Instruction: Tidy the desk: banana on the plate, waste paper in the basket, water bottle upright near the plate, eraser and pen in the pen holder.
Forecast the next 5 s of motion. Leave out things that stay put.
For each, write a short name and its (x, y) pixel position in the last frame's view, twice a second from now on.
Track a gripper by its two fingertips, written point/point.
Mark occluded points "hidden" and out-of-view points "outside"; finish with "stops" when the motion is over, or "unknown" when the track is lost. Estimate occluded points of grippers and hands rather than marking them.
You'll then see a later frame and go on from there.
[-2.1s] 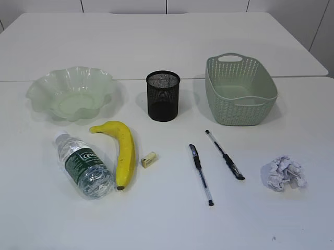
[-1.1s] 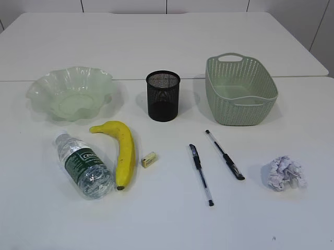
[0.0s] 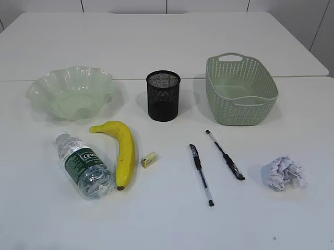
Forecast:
robot's left gripper: outside outside outside outside (64, 35)/(91, 41) (113, 100)/(138, 98) (118, 118)/(144, 112) (111, 127)/(137, 120) (111, 141)/(137, 135) (120, 145)/(143, 137) (124, 143)/(138, 139)

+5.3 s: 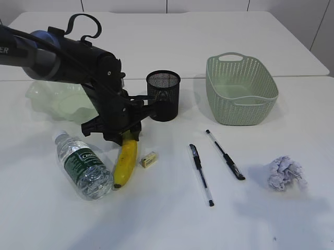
yellow banana: (124, 149) (113, 111) (102, 73) (76, 56) (66, 65) (72, 82) (72, 86) stops
robot's left gripper: (126, 142)/(137, 139) (127, 128)/(138, 125) (121, 76)/(131, 70) (64, 41)/(71, 33) (65, 67)/(71, 59) (70, 82)/(76, 73) (69, 81)/(79, 68) (62, 67)/(77, 56) (50, 59)/(69, 52) (60, 32)/(81, 28) (39, 43)/(62, 41)

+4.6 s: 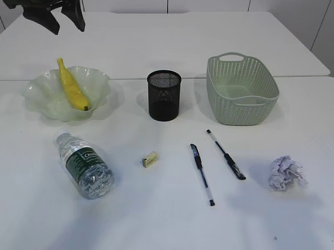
crumpled paper ball: (286, 173) (286, 173) (286, 173) (286, 173) (286, 173) (286, 173) (286, 173) (286, 164) (273, 137) (258, 107) (243, 76)
robot's left gripper: (61, 30)/(82, 27) (33, 49)/(56, 48) outside/(4, 93) outside outside outside outside outside outside outside outside
robot's right gripper: outside outside (328, 152)/outside (289, 152)/(322, 152) (273, 163)/(304, 163) (267, 168)/(297, 168) (276, 169)/(289, 169) (282, 169)/(284, 169) (271, 80)/(273, 80) (252, 38)/(254, 39) (235, 69)/(247, 72)

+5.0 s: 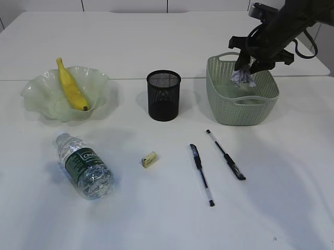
crumpled paper ball: (243, 76) (236, 89) (231, 97) stops
robot's left gripper: outside outside outside outside (20, 153)/(46, 147) (59, 147)/(82, 127) (62, 150)/(86, 127) (65, 165)/(87, 143) (66, 168)/(87, 147) (69, 166)/(85, 150) (70, 164)/(83, 151)
robot's right gripper: (235, 69)/(247, 72) (235, 70)/(250, 73) (233, 51)/(249, 54) (233, 105)/(251, 102) (282, 150)/(302, 144) (290, 139)/(310, 133) (290, 140)/(311, 133) stops

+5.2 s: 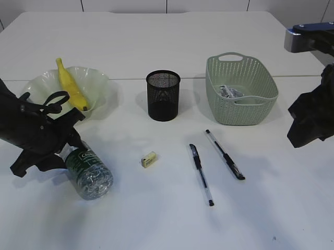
clear water bottle with green label: (85, 167) (68, 145) (52, 123) (58, 112) (79, 92) (100, 76) (114, 88) (113, 102) (106, 107) (105, 106) (104, 104)
robot's left gripper: (70, 164)/(83, 151) (58, 157)/(74, 148) (40, 120)/(58, 119) (53, 113)/(70, 116) (70, 78)/(86, 82) (93, 72)/(108, 77) (109, 85)/(122, 90) (103, 97)/(116, 102) (102, 105)/(114, 109) (98, 106)/(110, 109) (93, 109)/(110, 112)

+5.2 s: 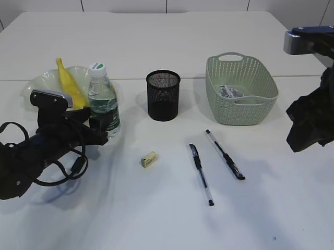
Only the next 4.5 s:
robot's left gripper: (93, 114)/(110, 118) (90, 83)/(110, 88) (72, 42)/(94, 47) (38, 54)/(62, 53) outside/(18, 117) outside outside/(0, 168) outside/(3, 165) outside/(4, 164) outside/(4, 162)
robot's right gripper: (294, 145)/(315, 140) (294, 145)/(315, 140) (294, 145)/(315, 140) (289, 139)/(310, 134) (281, 121)/(302, 116) (223, 105)/(241, 99) (156, 117)/(174, 110) (149, 142)/(167, 135) (139, 157)/(157, 149) (138, 156)/(156, 148)

